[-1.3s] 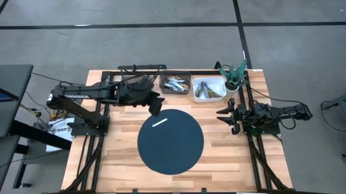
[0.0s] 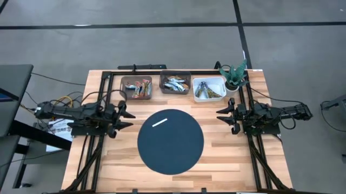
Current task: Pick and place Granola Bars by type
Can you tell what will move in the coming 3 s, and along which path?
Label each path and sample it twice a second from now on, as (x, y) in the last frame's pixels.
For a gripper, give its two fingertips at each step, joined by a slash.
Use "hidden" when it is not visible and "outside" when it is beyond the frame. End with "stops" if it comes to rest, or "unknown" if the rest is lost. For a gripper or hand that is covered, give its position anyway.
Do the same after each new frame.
robot's left gripper: (136, 118)/(134, 124) (133, 120)/(130, 126) (134, 125)/(131, 130) stops

